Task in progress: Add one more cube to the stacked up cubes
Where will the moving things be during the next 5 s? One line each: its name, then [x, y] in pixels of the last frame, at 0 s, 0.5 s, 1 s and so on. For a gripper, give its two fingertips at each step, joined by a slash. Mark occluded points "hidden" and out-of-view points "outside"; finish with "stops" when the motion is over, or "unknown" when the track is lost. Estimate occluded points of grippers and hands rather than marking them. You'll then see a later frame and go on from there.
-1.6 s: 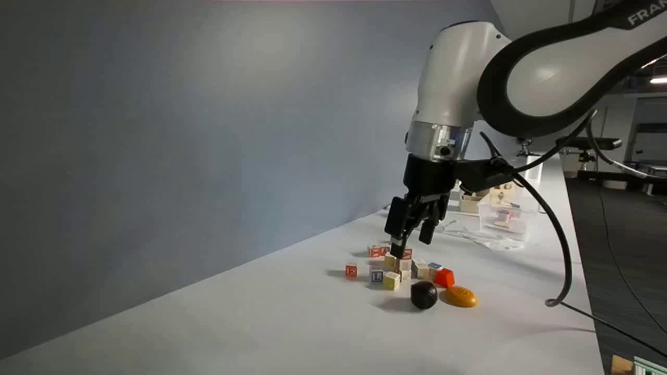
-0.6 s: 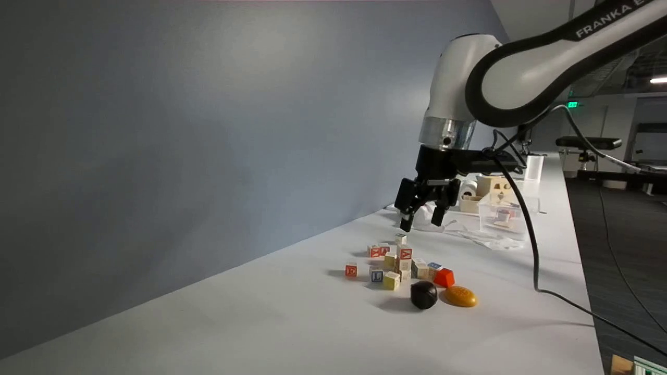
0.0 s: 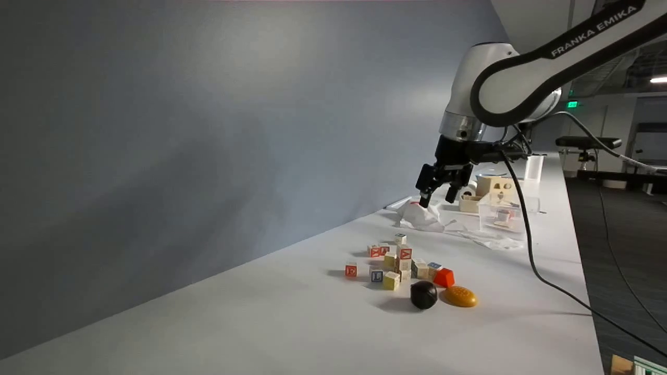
gripper: [448, 201]/[424, 206] [446, 205]/[426, 209] [443, 204]/[422, 207] [436, 206]/[419, 212] [423, 217]/[409, 225] [420, 229]/[407, 238] [416, 231]/[401, 237] [411, 231]/[398, 238] [410, 233]/[398, 239] [407, 238]/[401, 242] [404, 233]/[399, 235]

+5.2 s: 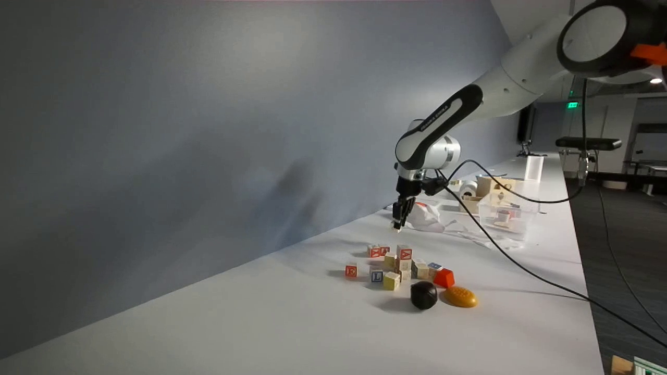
wooden alphabet cube: [397, 227] [406, 212] [404, 211] [399, 213] [392, 218] [398, 222] [407, 226] [414, 228] [411, 229] [408, 232] [404, 234]
gripper: [402, 225]/[398, 228] [411, 209]/[410, 212] [416, 207]/[416, 210] [400, 210]/[402, 214] [396, 213]/[398, 217] [399, 216]/[402, 220] [411, 224]/[416, 229] [419, 225]/[423, 230] [415, 224]/[420, 229] [412, 227]/[417, 232] [407, 231]/[412, 236]

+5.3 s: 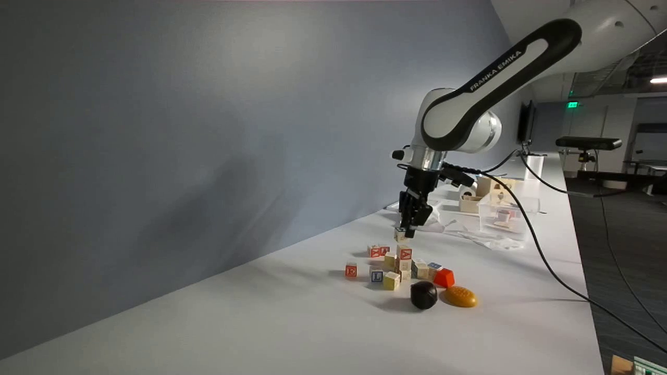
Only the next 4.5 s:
gripper: [404, 231]/[409, 236] [406, 232]/[411, 237] [406, 231]/[411, 236] [407, 233]/[411, 237] [407, 236]/[412, 240] [409, 236]/[413, 241] [407, 233]/[415, 241] [405, 224]/[417, 236] [419, 210]/[424, 216] [445, 204]/[438, 210]

